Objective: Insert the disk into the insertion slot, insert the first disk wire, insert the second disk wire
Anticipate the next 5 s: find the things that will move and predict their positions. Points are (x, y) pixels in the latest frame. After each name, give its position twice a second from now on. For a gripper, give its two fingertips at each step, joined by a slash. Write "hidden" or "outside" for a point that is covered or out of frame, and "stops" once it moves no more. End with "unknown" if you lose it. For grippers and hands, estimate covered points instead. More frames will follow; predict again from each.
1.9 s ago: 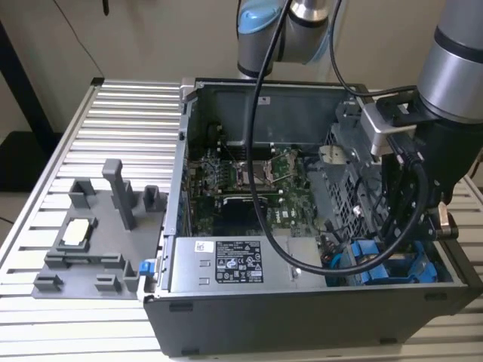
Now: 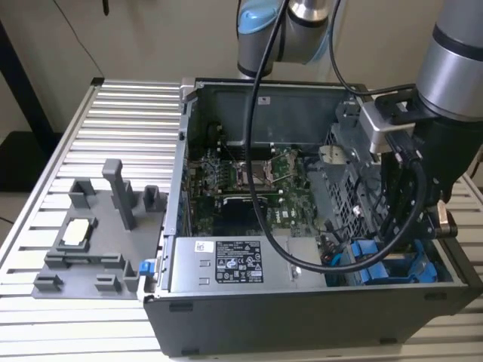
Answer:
black robot gripper: (398, 245)/(394, 237) (398, 246)/(394, 237) (397, 246)/(394, 238) (397, 247)/(393, 238) (397, 247)/(393, 239) (397, 248)/(393, 240) (398, 249)/(393, 238) (402, 248)/(393, 233) (405, 242)/(396, 226) (409, 235)/(400, 219) (414, 228)/(403, 213)

